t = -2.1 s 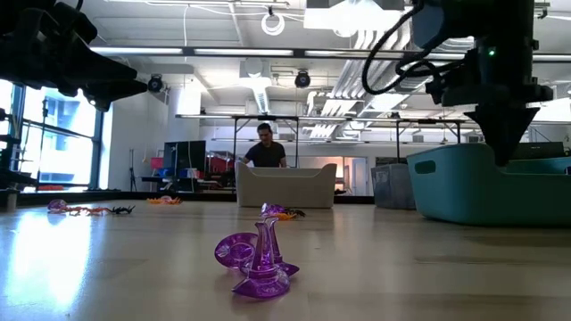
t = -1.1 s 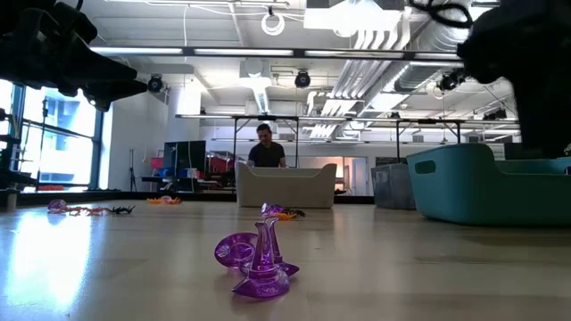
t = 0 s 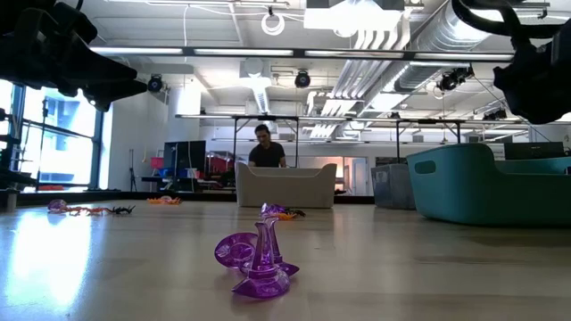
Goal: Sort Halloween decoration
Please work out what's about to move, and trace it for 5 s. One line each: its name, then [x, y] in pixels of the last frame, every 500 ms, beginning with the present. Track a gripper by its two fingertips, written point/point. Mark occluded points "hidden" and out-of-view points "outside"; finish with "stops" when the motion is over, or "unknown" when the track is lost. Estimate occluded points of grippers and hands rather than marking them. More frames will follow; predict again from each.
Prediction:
orange toy spider: hidden hidden hidden hidden [493, 54] [482, 79] hidden hidden hidden hidden hidden
robot's right gripper: outside outside outside outside [504, 63]/[504, 63] [495, 93]/[501, 93] [488, 95]/[503, 96] [530, 45]/[551, 54] outside outside outside

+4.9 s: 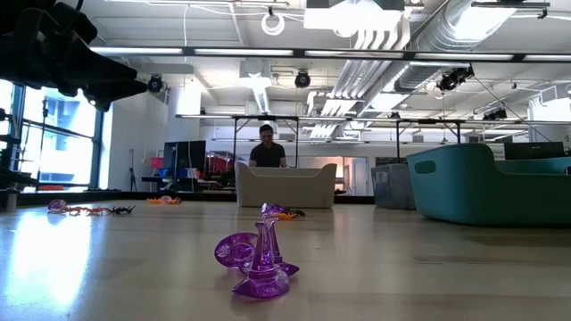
robot's right gripper: outside outside outside outside outside outside [527, 32]/[527, 32] [472, 54]/[472, 54] [471, 51]/[479, 55] [532, 29]/[550, 37] outside

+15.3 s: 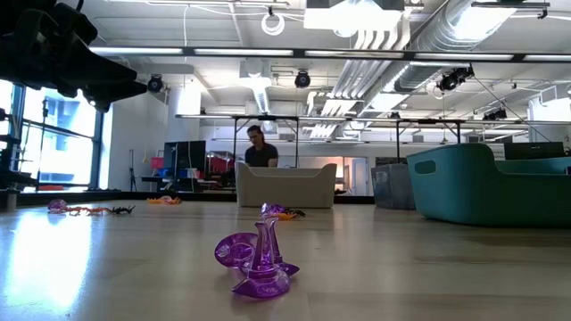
robot's right gripper: outside outside outside outside outside [390, 99]/[390, 99] [291, 110]/[291, 110] [287, 148]/[290, 148] [294, 147]/[303, 149] [369, 119]/[375, 123] [345, 59]/[356, 74]

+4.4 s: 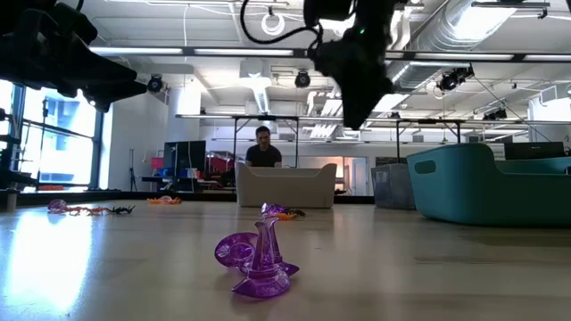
translucent purple witch hat: [270, 254] [270, 254] [270, 254] [258, 255] [226, 256] stops
translucent purple witch hat: [238, 251] [238, 251] [238, 251] [237, 250] [236, 249] [236, 249] [212, 246] [167, 243] [148, 243] stops
robot's right gripper: [350, 126]/[356, 129] [358, 71]/[367, 83] [295, 43]/[312, 73] [265, 83]/[297, 140] [251, 220]/[279, 239] [248, 220]/[274, 234] [236, 239]/[263, 250] [223, 248]/[250, 258] [223, 250]/[250, 261] [218, 233]/[246, 247] [260, 212]/[283, 227]

